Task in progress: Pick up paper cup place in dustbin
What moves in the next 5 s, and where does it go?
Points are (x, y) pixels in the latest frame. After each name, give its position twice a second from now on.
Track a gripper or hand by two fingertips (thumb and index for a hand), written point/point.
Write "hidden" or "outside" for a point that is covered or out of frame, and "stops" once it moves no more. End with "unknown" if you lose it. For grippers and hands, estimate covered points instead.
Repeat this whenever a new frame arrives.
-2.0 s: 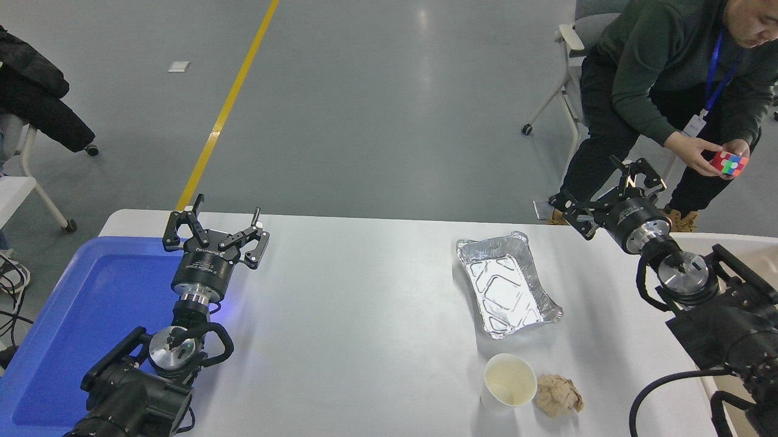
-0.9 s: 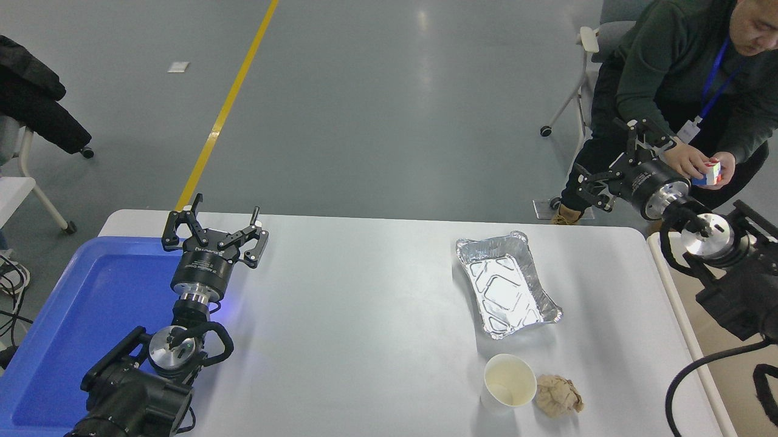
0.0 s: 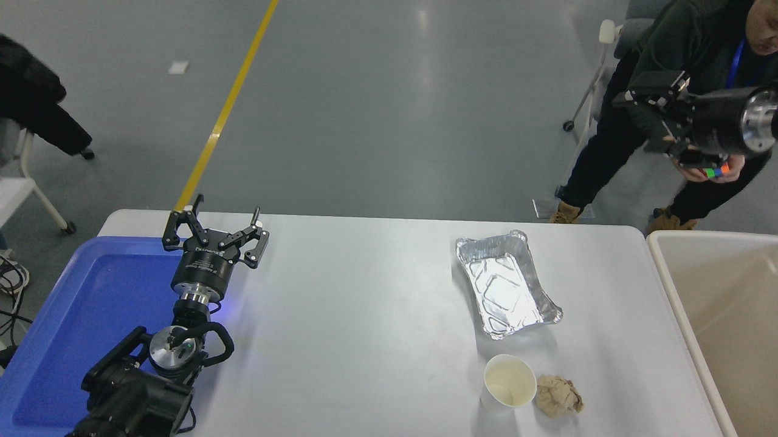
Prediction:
white paper cup: (508, 384) (508, 384) (508, 384) (508, 384) (508, 384) (508, 384) (508, 384) (510, 380) (520, 330) (573, 233) (650, 120)
multicoloured puzzle cube: (716, 168) (722, 171) (721, 165) hidden (732, 170) (723, 166) (716, 164) (716, 166) (714, 175) hidden (719, 182)
left hand: (706, 166)/(706, 180) (711, 172)/(710, 183) outside (700, 129)/(691, 142) (728, 159)/(727, 182) (725, 147)/(718, 169) (718, 153)/(712, 177) (716, 157)/(711, 179) (710, 165)/(704, 184) outside (719, 169)/(714, 192)
right hand: (729, 161)/(722, 180) (737, 164)/(727, 184) (731, 158)/(720, 180) outside (739, 158)/(742, 177) outside outside outside (725, 165)/(728, 181) outside (727, 168)/(728, 193)
robot's right gripper: (617, 105)/(645, 148) (562, 163)/(617, 180) (510, 261)/(572, 258) (500, 318)/(562, 319) (497, 352)/(553, 353) (499, 375)/(551, 371) (522, 375)/(522, 375) (532, 379)/(532, 379) (541, 333)/(541, 333) (591, 243)/(591, 243) (723, 92)/(723, 92)

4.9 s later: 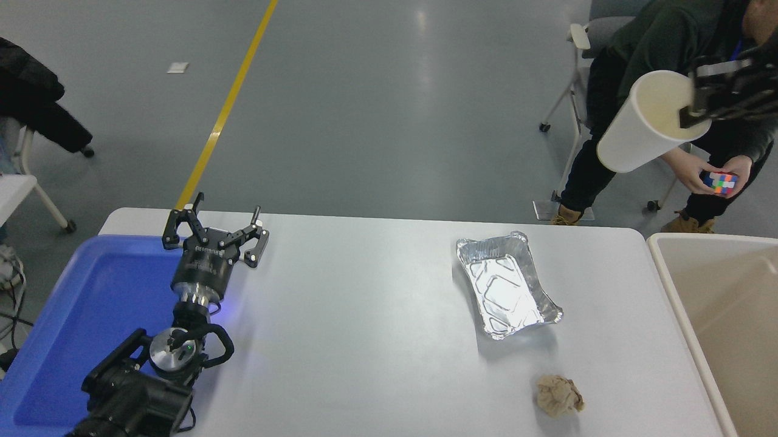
white paper cup: (650, 120) hidden hidden hidden hidden hidden (777, 291) (777, 318) hidden hidden hidden
robot's right gripper: (681, 130)/(681, 130) outside outside outside outside outside outside outside outside (777, 282)/(776, 331) (743, 179)/(754, 226)

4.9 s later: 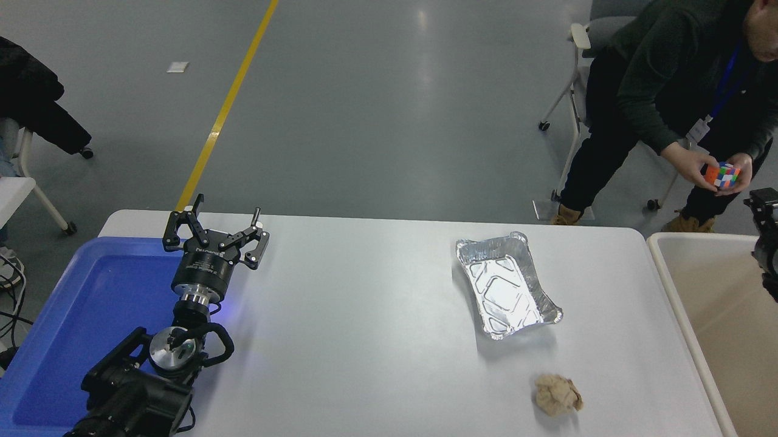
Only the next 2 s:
robot's right gripper: (750, 197)/(756, 245) (696, 147)/(730, 186) (606, 187)/(661, 198) (559, 254)/(620, 249) (510, 298)/(575, 299)

